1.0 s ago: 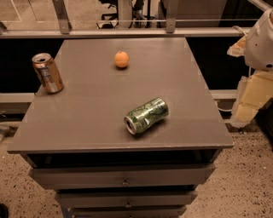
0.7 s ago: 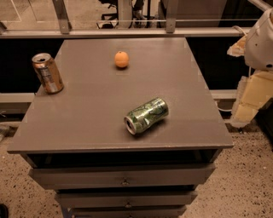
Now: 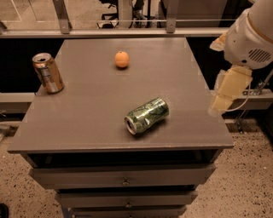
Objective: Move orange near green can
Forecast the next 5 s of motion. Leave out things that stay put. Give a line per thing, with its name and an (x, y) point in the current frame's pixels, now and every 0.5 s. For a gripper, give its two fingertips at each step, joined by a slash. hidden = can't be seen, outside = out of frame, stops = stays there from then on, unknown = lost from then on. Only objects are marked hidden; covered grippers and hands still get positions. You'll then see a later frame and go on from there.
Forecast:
robot gripper: (213, 112)/(212, 46) (171, 94)/(179, 39) (160, 90)/(169, 38) (143, 83)/(157, 38) (127, 76)/(146, 38) (114, 71)/(136, 38) (110, 70)/(132, 41) (106, 70)/(129, 44) (104, 70)/(126, 46) (109, 65)/(120, 53) (113, 60)/(119, 52)

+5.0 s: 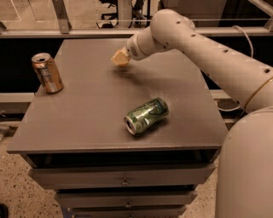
orange: (122, 59) (136, 52) (157, 48) (180, 52) (203, 56) (198, 69) (193, 82) (189, 92) (188, 98) (186, 98) (185, 99)
robot gripper: (113, 60)/(119, 52) (128, 54)/(133, 45) (148, 52)/(153, 43) (171, 55)/(175, 46) (193, 59)/(198, 49) (189, 73)/(192, 61) (185, 87)/(187, 74) (183, 99)/(182, 84) (183, 104)/(180, 89) (185, 108)/(180, 87) (196, 118)/(183, 78)

